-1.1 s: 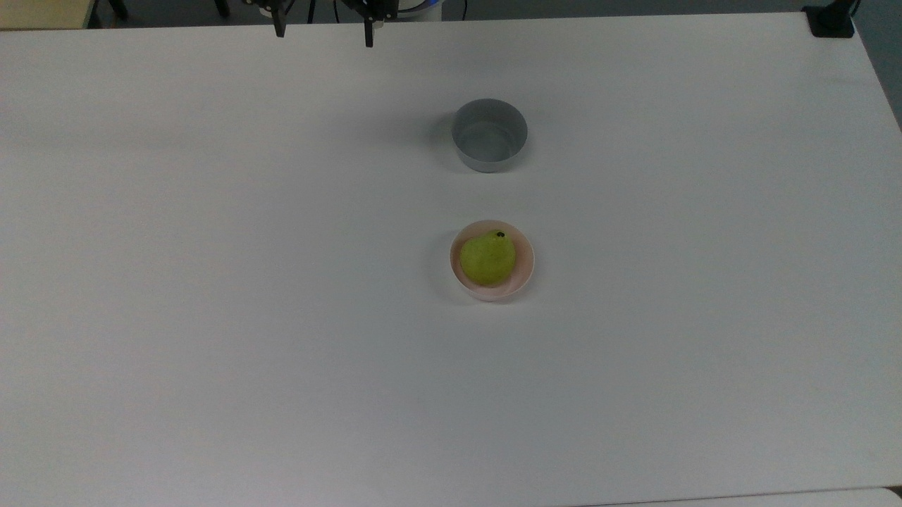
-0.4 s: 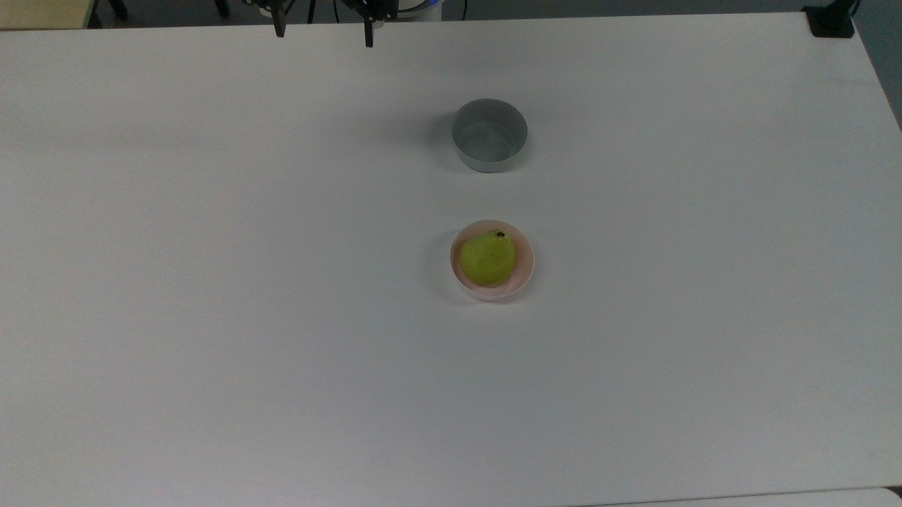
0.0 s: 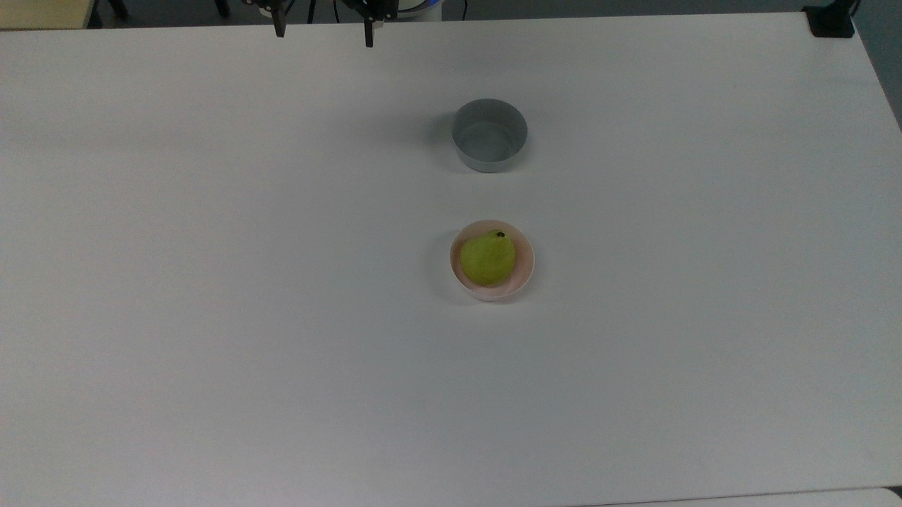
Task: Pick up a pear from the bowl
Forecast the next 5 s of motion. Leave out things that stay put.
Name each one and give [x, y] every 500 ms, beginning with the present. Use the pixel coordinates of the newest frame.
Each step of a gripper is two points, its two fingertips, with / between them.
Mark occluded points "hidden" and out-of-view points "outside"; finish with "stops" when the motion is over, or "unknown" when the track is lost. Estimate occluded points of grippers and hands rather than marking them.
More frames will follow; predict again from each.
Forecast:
gripper: [287, 32]/[367, 41] [288, 32]/[367, 41] [294, 36]/[373, 44] [353, 66]/[431, 66] [417, 162]/[487, 155] [447, 217]/[510, 206] [460, 242]/[522, 230] [461, 250]/[519, 239] [460, 254]/[518, 242] [461, 256]/[512, 246] [464, 261]/[513, 251]

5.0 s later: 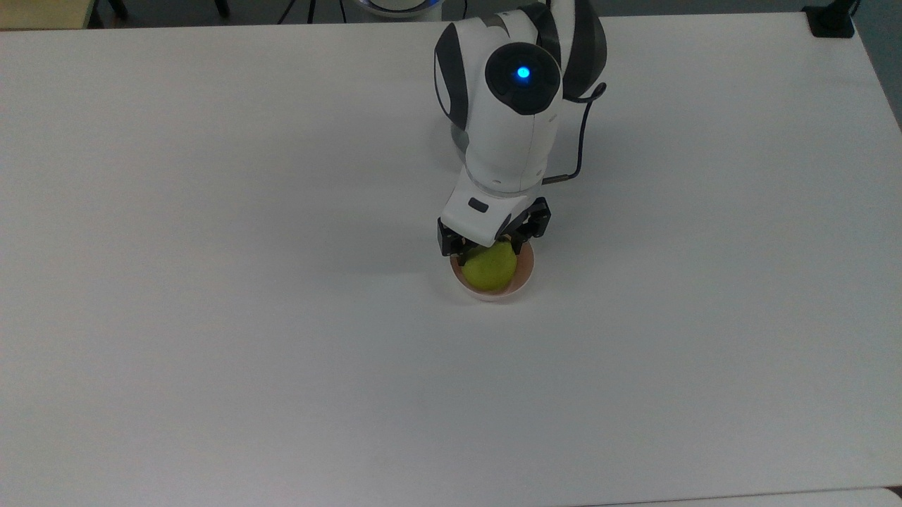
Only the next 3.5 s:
green pear: [489, 263] [489, 244] [452, 224] [356, 237] [353, 268] [352, 285] stops
gripper: [463, 260]/[513, 251] [464, 239]/[517, 229] [420, 219]/[477, 213] [324, 228]/[381, 223] [325, 262]/[377, 258] [322, 282]/[377, 277] [309, 277]/[374, 272] [299, 173]/[373, 172]

